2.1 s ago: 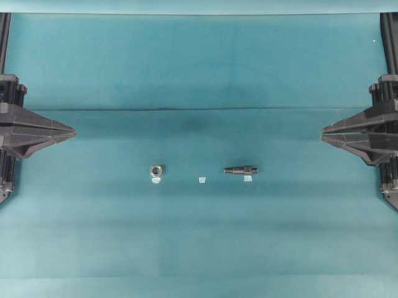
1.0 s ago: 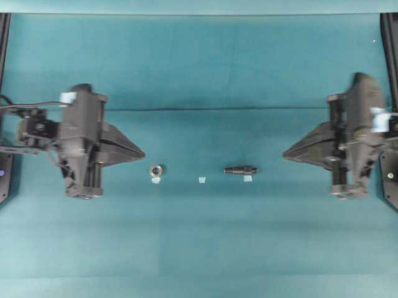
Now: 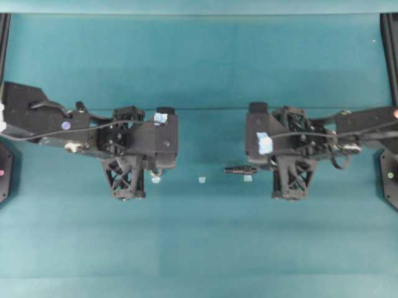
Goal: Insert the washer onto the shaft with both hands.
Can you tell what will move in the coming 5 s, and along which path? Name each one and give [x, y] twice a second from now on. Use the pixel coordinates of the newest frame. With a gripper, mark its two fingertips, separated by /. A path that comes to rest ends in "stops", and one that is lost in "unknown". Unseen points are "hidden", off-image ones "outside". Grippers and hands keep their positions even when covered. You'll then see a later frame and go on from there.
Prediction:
robot's left gripper: [160, 165]/[160, 166] [158, 166]/[158, 167] [162, 163]/[162, 169] [158, 150]/[159, 186] [161, 153]/[162, 187] [161, 154]/[162, 188] [160, 154]/[161, 188] [160, 155]/[161, 188] [160, 155]/[161, 188] [161, 163]/[161, 179] [161, 164]/[161, 178]
robot's right gripper: [259, 166]/[259, 166] [253, 161]/[253, 161] [248, 166]/[248, 156] [249, 182]/[249, 144] [253, 184]/[252, 147] [251, 185]/[250, 149] [248, 186]/[248, 151] [248, 186]/[247, 153] [249, 186]/[249, 154] [251, 179]/[251, 160] [252, 171]/[252, 168]

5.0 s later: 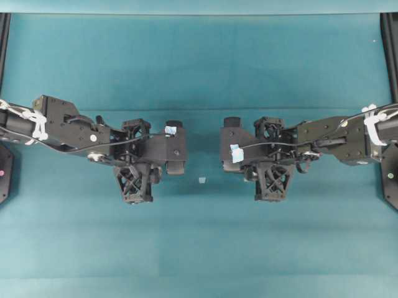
silver metal washer: [156, 171] [156, 171] [157, 170] [163, 166] [171, 162] [176, 160] [181, 158] [187, 161] [196, 170] [202, 173] [205, 174]
dark stepped metal shaft: [241, 169] [241, 169] [241, 167] [242, 163] [241, 162] [238, 164] [235, 165] [233, 169] [231, 175] [230, 177] [227, 178]
robot's left gripper: [161, 164]/[161, 178] [161, 164]/[161, 178] [161, 164]/[162, 178] [166, 159]/[167, 174] [177, 154]/[178, 169] [179, 151]/[181, 166] [184, 149]/[185, 164] [187, 148]/[189, 163] [198, 161]/[199, 176] [205, 165]/[206, 181] [207, 165]/[208, 181]
robot's right gripper: [252, 171]/[252, 168] [252, 171]/[252, 168] [252, 171]/[252, 168] [249, 165]/[249, 162] [250, 163]/[251, 160] [247, 170]/[247, 167] [242, 171]/[242, 167] [240, 171]/[241, 168] [240, 179]/[240, 175] [237, 180]/[237, 177] [234, 181]/[234, 177]

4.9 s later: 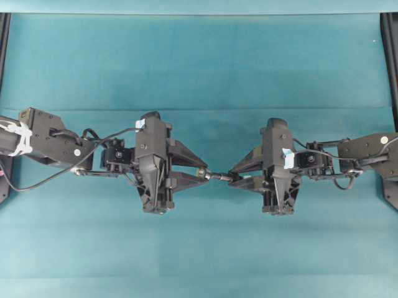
silver metal washer: [204, 174] [209, 174] [209, 174] [212, 175] [217, 176] [220, 176] stops
robot's left gripper: [206, 165]/[207, 181] [211, 166]/[212, 181] [213, 166]/[213, 181] [213, 166]/[214, 182] [218, 166]/[219, 182] [221, 167]/[222, 182] [225, 169]/[226, 184] [225, 169]/[226, 184] [225, 160]/[227, 193] [220, 158]/[222, 191] [190, 157]/[191, 190]

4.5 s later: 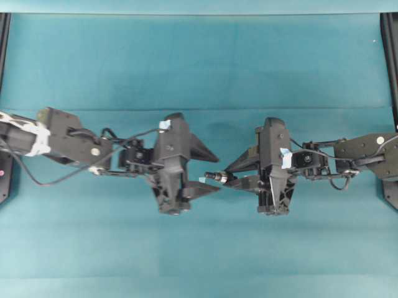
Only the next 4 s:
robot's left gripper: [219, 158]/[222, 191] [190, 157]/[191, 190] [186, 156]/[187, 190] stops

